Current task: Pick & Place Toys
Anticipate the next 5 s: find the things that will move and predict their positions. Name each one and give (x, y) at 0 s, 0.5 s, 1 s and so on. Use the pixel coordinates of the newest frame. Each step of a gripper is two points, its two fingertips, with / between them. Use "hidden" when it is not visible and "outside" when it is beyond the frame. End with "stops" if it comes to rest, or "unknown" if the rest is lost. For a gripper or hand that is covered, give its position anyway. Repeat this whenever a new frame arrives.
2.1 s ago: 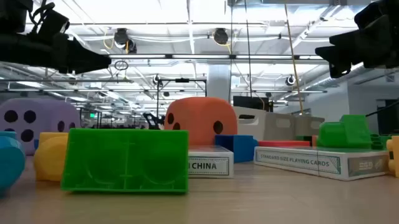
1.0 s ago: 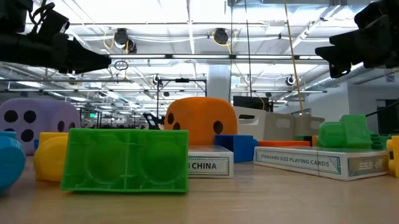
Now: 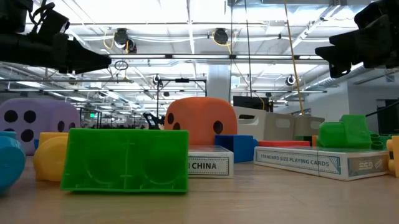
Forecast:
robot's right gripper: (329, 59)/(317, 66) (329, 59)/(317, 66) (329, 59)/(317, 66) (329, 62)/(317, 64) (331, 46)/(319, 60) outside/(318, 7) outside/(295, 5) outside (285, 15)/(273, 38) (307, 104)/(301, 109) (352, 142)/(348, 142)

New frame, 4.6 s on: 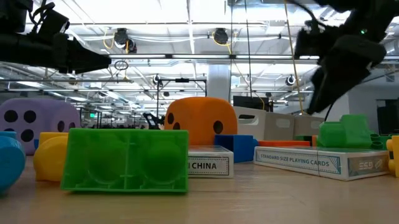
green toy block with round stud: (345, 134) (345, 134) (345, 134) (350, 134) (354, 134) (354, 134) (355, 134) (362, 139) (372, 149) (377, 152) (380, 152)
robot's right gripper: (315, 112)/(311, 115) (357, 147)/(351, 145) (358, 151)/(350, 149) (343, 145)/(337, 144) (285, 82)/(276, 95) (262, 8)/(242, 61) (287, 144)/(296, 153) (290, 131)/(305, 141) (297, 152)/(322, 155) (301, 160)/(300, 151) (296, 131)/(317, 137)

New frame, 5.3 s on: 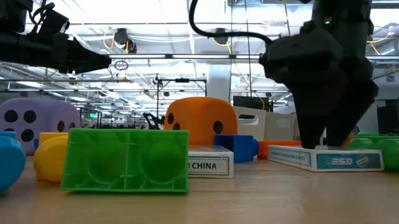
white playing card box: (325, 158) (325, 162) (334, 158) (334, 157) (335, 157) (311, 78) (271, 38) hidden hidden hidden hidden
green toy block with round stud: (380, 152) (384, 152) (391, 151) (394, 151) stops
robot's right gripper: (311, 151)/(336, 153) (314, 171)/(323, 172) (337, 152)/(328, 148) (325, 161)/(332, 157) (332, 175)/(333, 168) (296, 55)/(296, 76) (259, 43)/(267, 51) (268, 90)/(277, 91) (280, 126)/(289, 124) (278, 123)/(289, 122) (276, 92)/(286, 94)

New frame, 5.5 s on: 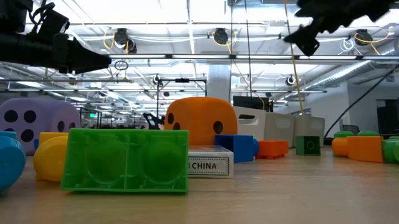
white playing card box: hidden hidden hidden hidden hidden hidden hidden hidden (95, 31) (166, 48) (206, 61)
robot's left gripper: (109, 65)/(112, 61) (109, 63)/(112, 58) (112, 63)/(107, 31) (52, 67)/(69, 28) outside outside outside outside (130, 16)/outside (190, 34)/(202, 19) (201, 63)/(211, 73)
robot's right gripper: (295, 15)/(285, 37) outside outside outside outside outside outside outside outside (296, 32)/(293, 36) (268, 46)/(267, 59)

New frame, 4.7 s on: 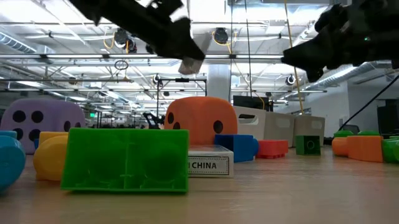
white playing card box: (195, 55) (214, 64) (223, 66) (230, 66) (245, 69) (276, 88) (284, 108) hidden hidden hidden hidden
robot's left gripper: (193, 57)/(205, 56) (210, 61)/(218, 76) (220, 58)/(225, 77) (221, 59)/(228, 78) (224, 52)/(236, 53) (202, 57)/(211, 46) stops
robot's right gripper: (282, 54)/(280, 60) (252, 48)/(256, 65) (228, 54)/(232, 70) (227, 62)/(228, 64) (248, 61)/(248, 62) (279, 91)/(281, 91) (280, 106)/(285, 106) (272, 93)/(281, 96) (280, 92)/(286, 94) (305, 106)/(305, 106) (298, 114)/(298, 114)

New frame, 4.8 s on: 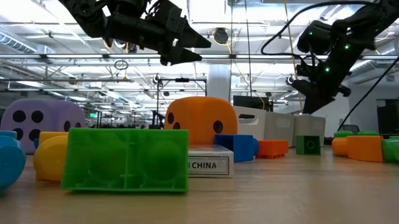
white playing card box: (188, 161) (188, 161) (188, 161) (188, 161) (222, 163) (223, 163) (226, 162) (206, 161) (192, 159) (191, 159) (188, 159)
robot's left gripper: (202, 57)/(211, 44) (202, 57)/(211, 44) (209, 52)/(208, 27) (190, 98)/(194, 60) (209, 146)/(230, 111) (208, 94)/(253, 56) (186, 156)/(249, 137) (125, 143)/(168, 146) (160, 134)/(224, 116) (159, 171)/(223, 167) (157, 168)/(211, 172)
robot's right gripper: (303, 114)/(303, 114) (294, 113)/(294, 113) (286, 94)/(286, 94) (272, 74)/(272, 74) (270, 67)/(270, 67) stops

